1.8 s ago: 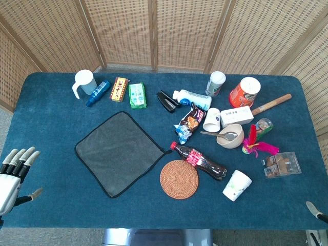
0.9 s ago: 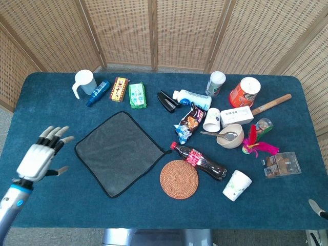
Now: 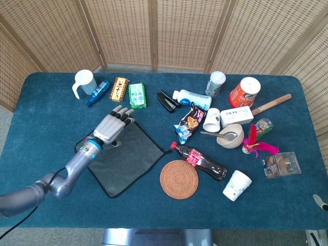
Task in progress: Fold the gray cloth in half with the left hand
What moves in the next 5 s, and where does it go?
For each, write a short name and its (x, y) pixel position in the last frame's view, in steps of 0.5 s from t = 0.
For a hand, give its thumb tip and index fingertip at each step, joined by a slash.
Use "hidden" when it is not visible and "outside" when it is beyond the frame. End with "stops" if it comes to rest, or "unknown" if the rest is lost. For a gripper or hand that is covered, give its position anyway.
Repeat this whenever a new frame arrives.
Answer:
left robot hand: (120, 143)/(134, 120) (128, 143)/(142, 121) (134, 143)/(148, 122) (136, 143)/(149, 123) (136, 142)/(148, 123) (135, 141)/(147, 124) stops

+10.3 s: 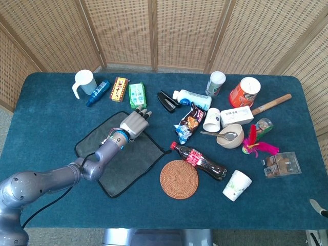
gray cloth with blue underside: (120, 154) (120, 154) (120, 154) (120, 154) (120, 154) (120, 154) (120, 154) (120, 154) (119, 154) (117, 155) (114, 157)
left robot hand: (133, 140)/(147, 126) (133, 141)/(146, 127) (131, 142)/(145, 128) (133, 142)/(148, 126) (135, 143)/(151, 127) (134, 145)/(150, 129) (132, 144)/(147, 129) (133, 143)/(147, 129) (133, 143)/(147, 129) (127, 148)/(141, 133) (117, 157)/(131, 142)

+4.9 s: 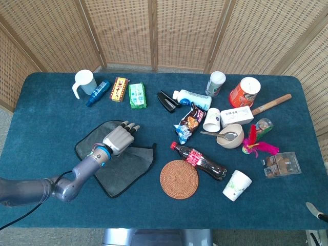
gray cloth with blue underside: (115, 157) (112, 159) (110, 160) (108, 161) (106, 162) stops
left robot hand: (118, 155)/(133, 140) (112, 163)/(126, 149) (106, 166)/(121, 152) (100, 172)/(114, 158) (95, 176)/(109, 162) (90, 179)/(104, 165) (88, 181)/(103, 165) (87, 183)/(102, 166) (88, 182)/(103, 166) (93, 176)/(106, 161) (107, 166)/(121, 151)
right robot hand: (306, 202)/(327, 163) (306, 203)/(325, 163) (306, 203)/(325, 163) (305, 203)/(324, 163) (305, 203)/(322, 163) stops

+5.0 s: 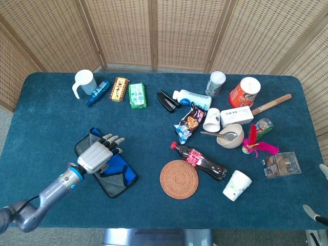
left robot hand: (107, 166)/(121, 151) (118, 168)/(134, 153) (118, 173)/(136, 157) (114, 181)/(133, 165) (106, 187)/(125, 171) (102, 178)/(120, 161) (97, 160)/(112, 142) (97, 155)/(111, 138) (91, 155)/(103, 141) (79, 156)/(90, 142) (68, 158)/(79, 143)
right robot hand: (303, 205)/(320, 165) (303, 205)/(319, 165) (302, 205)/(318, 165) (302, 206)/(317, 165) (301, 206)/(316, 165) (300, 206)/(314, 165) (299, 206)/(314, 165) (299, 206)/(314, 165) (299, 206)/(313, 165) stops

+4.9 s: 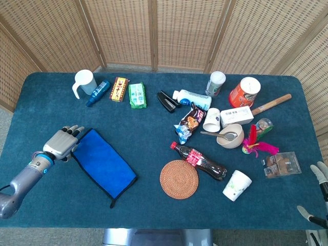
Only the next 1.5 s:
left robot hand: (69, 159)/(78, 145) (65, 155)/(79, 135) (65, 151)/(76, 124) (43, 166)/(45, 131)

